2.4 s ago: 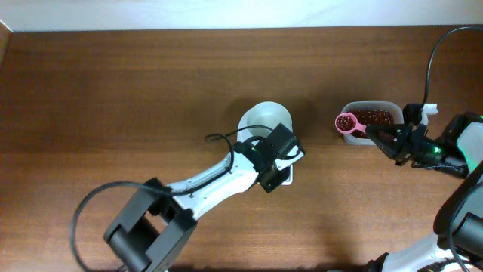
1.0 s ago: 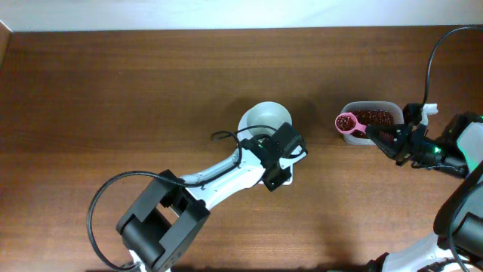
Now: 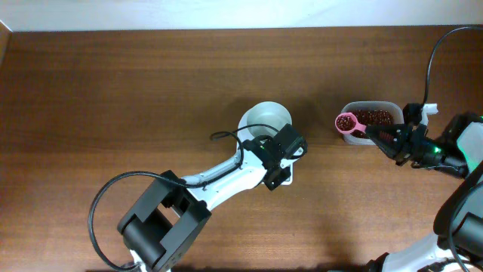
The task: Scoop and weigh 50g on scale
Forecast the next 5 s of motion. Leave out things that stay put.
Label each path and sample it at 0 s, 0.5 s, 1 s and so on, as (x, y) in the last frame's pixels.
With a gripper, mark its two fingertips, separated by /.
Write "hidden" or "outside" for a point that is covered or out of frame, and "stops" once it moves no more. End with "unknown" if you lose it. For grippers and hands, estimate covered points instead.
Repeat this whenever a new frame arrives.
pink measuring scoop: (352, 125) (352, 125) (352, 125) (351, 126) (351, 127) (351, 127) (333, 128) (318, 129) (315, 128) (316, 119) (318, 107)
robot's left gripper: (271, 168)/(271, 168) (264, 171)/(264, 171) (232, 131)/(233, 132) (191, 122)/(224, 148) (192, 131)/(218, 166) (186, 131)/(212, 165) stops
robot's right gripper: (365, 129)/(365, 129) (365, 129)/(365, 129) (365, 129)/(365, 129) (365, 129)/(365, 129) (364, 131)/(364, 131) (364, 131)/(364, 131) (352, 132)/(352, 132) (329, 134)/(329, 134) (329, 131)/(329, 131) (330, 120)/(330, 121) (332, 108)/(332, 109)

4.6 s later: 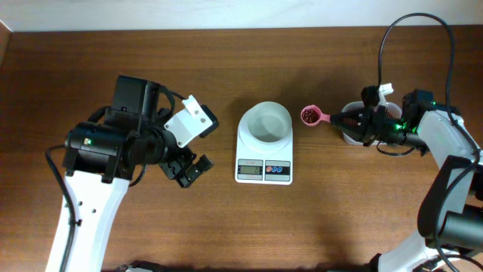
pink measuring scoop: (316, 116) (318, 105) (304, 109) (294, 113) (286, 116) (280, 118) (278, 115) (272, 119) (271, 119) (271, 117) (271, 115)
robot's right gripper: (330, 118)/(330, 118) (332, 106)/(332, 106) (317, 109)/(317, 109) (303, 115)/(303, 115) (292, 117)/(292, 117) (291, 117)/(291, 117) (290, 115)/(290, 115) (281, 119)/(281, 119) (281, 119)/(281, 119) (282, 118)/(283, 118) (281, 115)/(282, 115)

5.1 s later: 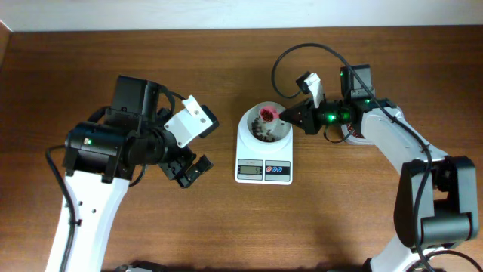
pink measuring scoop: (271, 114) (273, 115) (275, 116) (277, 116) (335, 114) (393, 113) (387, 114) (375, 117) (371, 124) (367, 127) (367, 126)
robot's right gripper: (281, 115)/(281, 115) (286, 110)/(287, 110) (284, 113)/(285, 113) (282, 119)/(283, 119) (308, 106)/(308, 106) (396, 116)/(396, 116) (393, 113)/(393, 113) (380, 119)/(380, 119) (376, 126)/(376, 126) (368, 130)/(368, 130) (379, 131)/(380, 131)

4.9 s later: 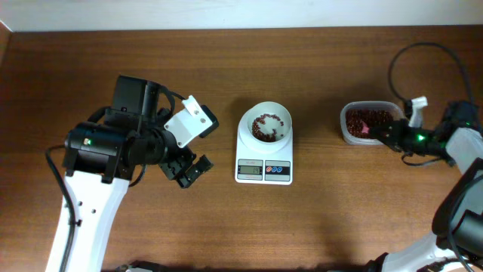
pink measuring scoop: (365, 128) (375, 122) (370, 117) (366, 113) (332, 117) (301, 119) (285, 115) (281, 110) (280, 110) (277, 110) (278, 105)
robot's right gripper: (372, 131)/(372, 131) (384, 126)/(385, 126) (388, 123)/(389, 123) (378, 118)/(378, 118) (340, 119)/(340, 119) (312, 123)/(312, 123) (298, 118)/(298, 118) (289, 113)/(289, 113) stops

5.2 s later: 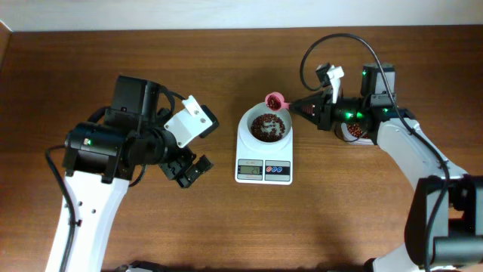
pink measuring scoop: (278, 103) (282, 107) (282, 104) (278, 109) (288, 110) (344, 119) hidden (389, 122) (395, 128) (385, 134) (374, 132)
robot's right gripper: (290, 105)/(290, 105) (288, 117)/(288, 117) (291, 113)/(291, 113) (287, 116)/(287, 116) (297, 115)/(297, 115) (364, 129)/(364, 129) (385, 125)/(385, 125) (385, 115)/(385, 115) (391, 122)/(392, 122) (381, 130)/(381, 130) (375, 128)/(376, 128)

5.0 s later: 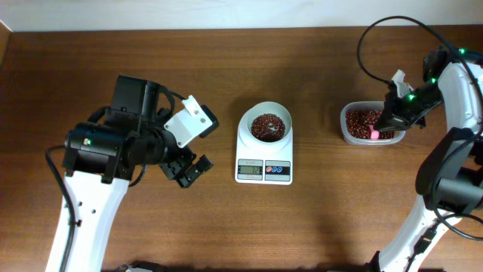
pink measuring scoop: (374, 132) (376, 128) (389, 122) (389, 114) (377, 106) (340, 101) (297, 112) (280, 119) (275, 114) (274, 107) (273, 101)
robot's right gripper: (375, 128)/(376, 128) (382, 123)/(382, 123) (400, 118)/(400, 119) (400, 113)/(400, 114) (395, 105)/(395, 105) (353, 100)/(353, 100) (309, 107)/(309, 108) (290, 114)/(290, 114) (284, 110)/(284, 110) (281, 112)/(281, 112) (278, 112)/(278, 111)

